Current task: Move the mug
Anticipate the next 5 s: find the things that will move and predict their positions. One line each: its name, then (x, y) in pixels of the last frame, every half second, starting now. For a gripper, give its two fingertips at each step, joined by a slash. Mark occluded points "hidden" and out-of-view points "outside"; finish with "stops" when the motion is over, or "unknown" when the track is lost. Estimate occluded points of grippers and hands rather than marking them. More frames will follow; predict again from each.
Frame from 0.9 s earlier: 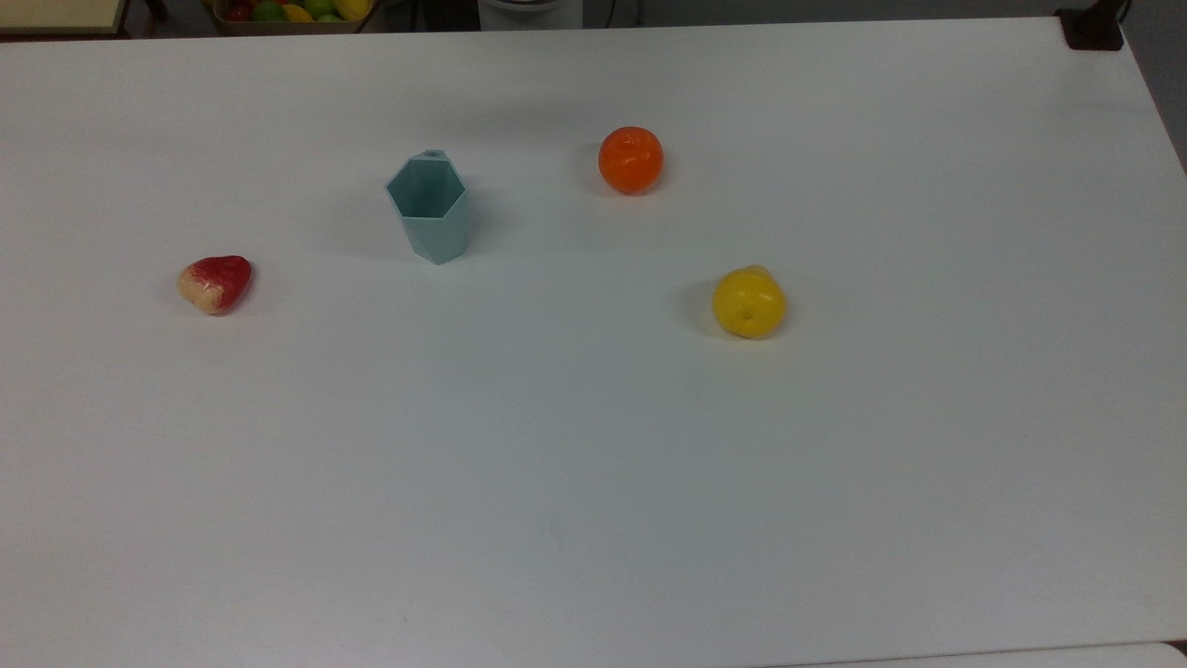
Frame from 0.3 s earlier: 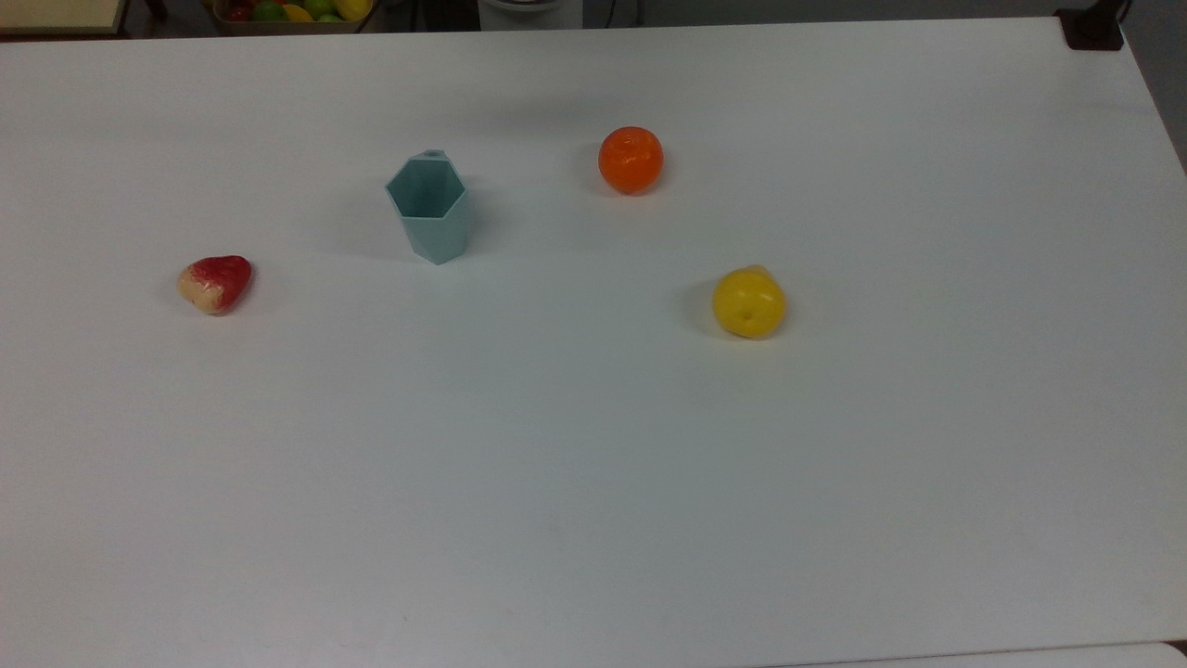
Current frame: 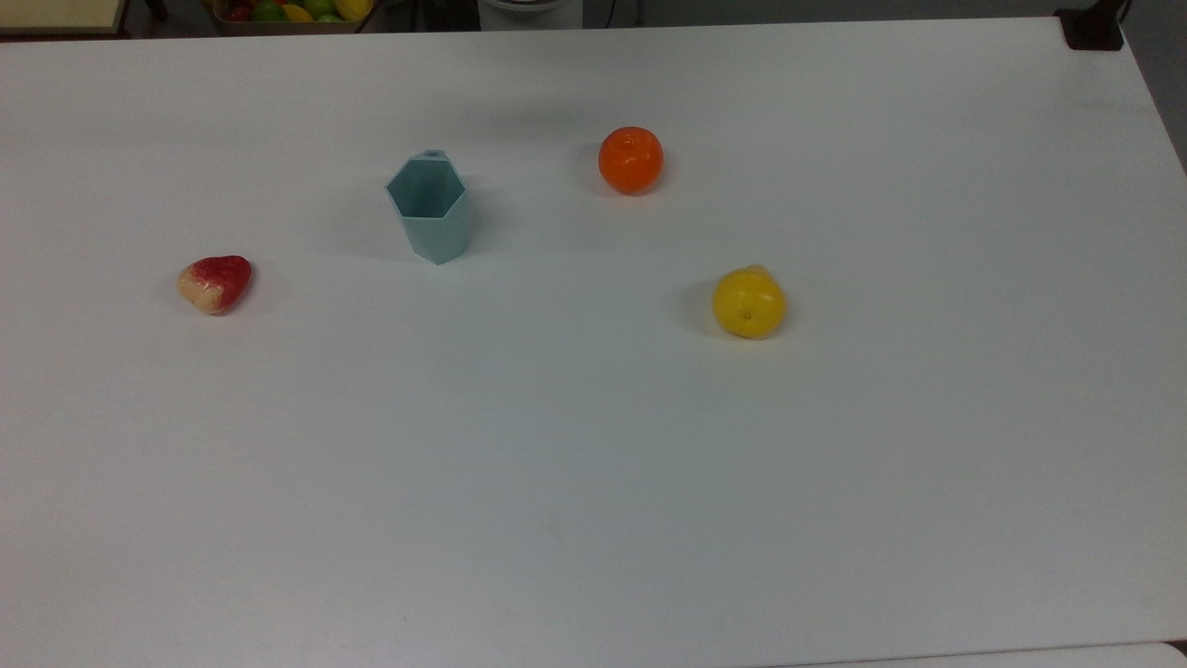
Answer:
teal hexagonal mug: (430, 206) (430, 206) (430, 206) (430, 206) (430, 206) (425, 207) (414, 213) (409, 221) (399, 262) (432, 329) (454, 342)
gripper: outside (373, 84)/(457, 94) (420, 127)/(495, 133) (415, 142)/(484, 148) (392, 165)/(452, 173) (404, 169)/(451, 175) (419, 173)/(438, 175) (418, 173)/(435, 175) (396, 193)/(416, 197) (450, 283)/(469, 288) (472, 295)/(490, 299)

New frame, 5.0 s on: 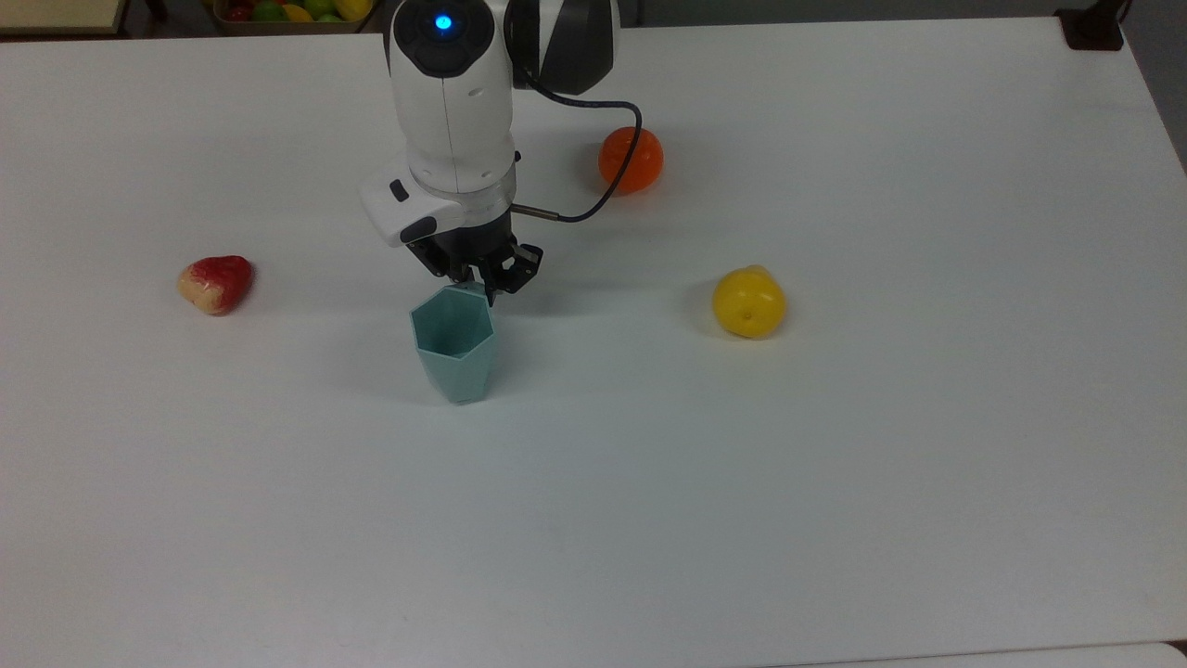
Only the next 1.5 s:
gripper: (472, 295)/(490, 299) (460, 292)/(502, 303) (419, 217)/(503, 241) outside/(421, 3)

